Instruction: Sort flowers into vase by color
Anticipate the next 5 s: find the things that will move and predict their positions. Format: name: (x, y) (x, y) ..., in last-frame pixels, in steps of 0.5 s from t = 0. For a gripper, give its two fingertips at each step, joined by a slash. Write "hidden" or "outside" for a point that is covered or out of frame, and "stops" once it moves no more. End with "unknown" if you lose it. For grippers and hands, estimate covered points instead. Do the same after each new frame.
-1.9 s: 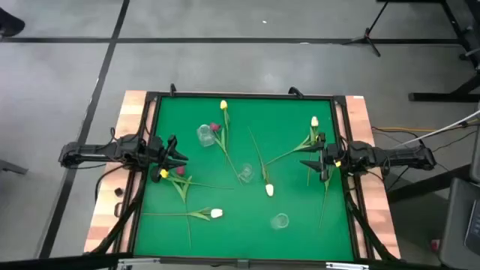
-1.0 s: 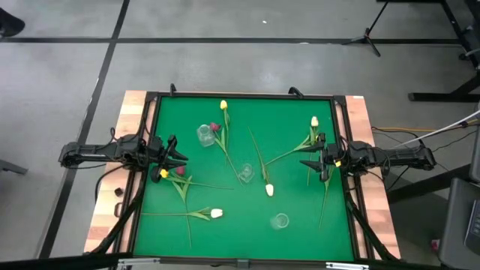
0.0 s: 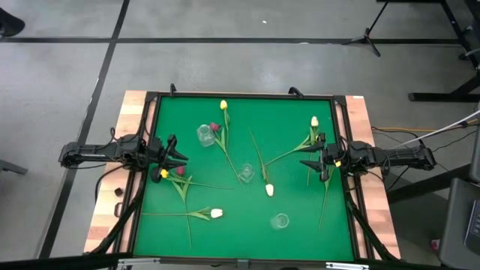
purple tulip: (326, 184) (326, 184) (326, 184) (326, 184) (326, 184) (326, 184) (326, 184) (326, 184) (318, 172) (308, 158) (299, 144)
robot's left gripper: (187, 160)/(186, 164) (187, 160)/(186, 164) (183, 149)/(181, 153) (179, 138)/(178, 141) (168, 123)/(166, 126) (171, 120)/(170, 123) stops
robot's right gripper: (300, 161)/(299, 151) (300, 161)/(299, 151) (300, 152)/(301, 144) (305, 135)/(309, 129) (310, 152)/(317, 148) (315, 179)/(325, 178) (320, 193)/(331, 193) (318, 185)/(328, 186) (322, 185)/(324, 185) (320, 171)/(320, 171) (297, 153)/(297, 153)

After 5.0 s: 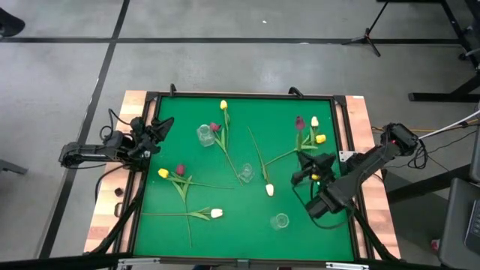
purple tulip: (299, 144) (298, 163) (300, 165) (302, 166) (302, 170) (278, 198) (266, 209) (294, 184) (315, 177) (320, 173) (313, 174)
robot's right gripper: (297, 153)/(297, 153) (295, 177)/(295, 177) (298, 170)/(299, 170) (308, 157)/(308, 157) (310, 160)/(310, 160) (291, 187)/(291, 187) (266, 209)/(266, 209) (296, 177)/(296, 177) (306, 174)/(306, 174) (308, 183)/(308, 183) (300, 188)/(300, 188)

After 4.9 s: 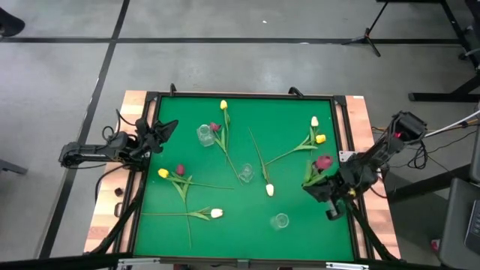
purple tulip: (315, 172) (303, 181) (291, 193) (287, 197) (284, 200) (281, 204) stops
robot's left gripper: (178, 121)/(177, 123) (179, 122)/(178, 124) (179, 122)/(178, 124) (179, 122)/(178, 124) (179, 122)/(178, 124) (179, 122)/(179, 124) (180, 123)/(181, 125) (191, 135)/(193, 137) (195, 122)/(198, 124) (192, 111)/(195, 113) (190, 109)/(193, 112)
robot's right gripper: (303, 187)/(303, 187) (294, 194)/(294, 194) (286, 203)/(286, 202) (283, 207)/(283, 203) (284, 211)/(282, 199) (288, 200)/(287, 189) (304, 158)/(308, 149) (306, 154)/(310, 146) (304, 155)/(308, 148) (298, 124)/(305, 119) (273, 119)/(278, 114)

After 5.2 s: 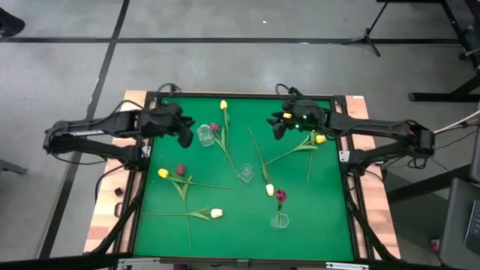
purple tulip with open petals: (224, 148) (224, 148) (224, 148) (224, 148) (224, 148) (224, 148) (225, 147) (226, 145) (227, 141) (224, 134) (229, 137)
small clear glass vase: (246, 173) (246, 173) (246, 173) (246, 173) (246, 173) (246, 173) (246, 173) (250, 172) (262, 170) stops
robot's left gripper: (193, 120)/(195, 122) (195, 121)/(198, 124) (180, 111)/(182, 114) stops
robot's right gripper: (266, 120)/(272, 115) (248, 110)/(254, 103) (226, 135)/(231, 128) (223, 143)/(228, 137) (222, 146)/(227, 140) (221, 151)/(226, 145) (223, 151)/(228, 146) (226, 149)/(227, 149) (230, 141)/(230, 141) (225, 132)/(225, 132) (231, 134)/(232, 133)

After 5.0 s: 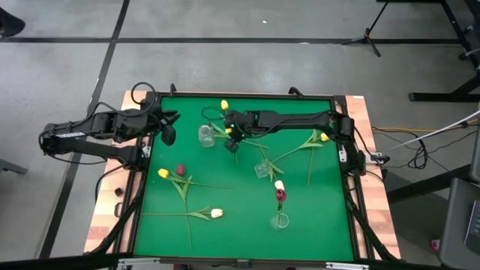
purple tulip with open petals: (229, 137) (229, 137) (229, 137) (229, 137) (229, 137) (229, 136) (229, 136) (223, 129) (216, 109) (241, 81) (295, 67)
robot's right gripper: (231, 134)/(232, 133) (227, 140)/(231, 131) (224, 136)/(228, 128) (224, 137)/(227, 129) (224, 137)/(227, 128) (225, 136)/(227, 130) (227, 137)/(227, 136) (223, 130)/(224, 130) (219, 112)/(219, 112) (239, 89)/(240, 89) (304, 80)/(304, 80)

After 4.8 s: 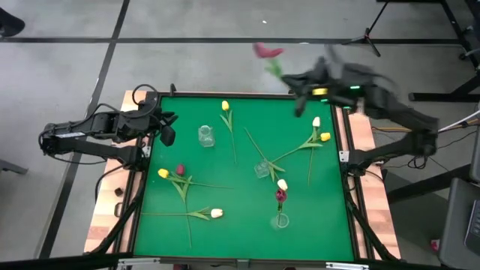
purple tulip with open petals: (273, 63) (328, 72) (330, 107) (332, 143) (330, 165) (313, 177) (291, 187) (287, 199) (284, 207) (281, 210) (278, 215)
robot's right gripper: (282, 77)/(282, 77) (323, 89)/(323, 89) (328, 118)/(328, 118) (323, 148)/(323, 148) (320, 175)/(320, 175) (304, 188)/(304, 188) (288, 197)/(288, 197) (286, 205)/(286, 205) (280, 211)/(280, 211) (279, 214)/(279, 209) (280, 215)/(280, 205)

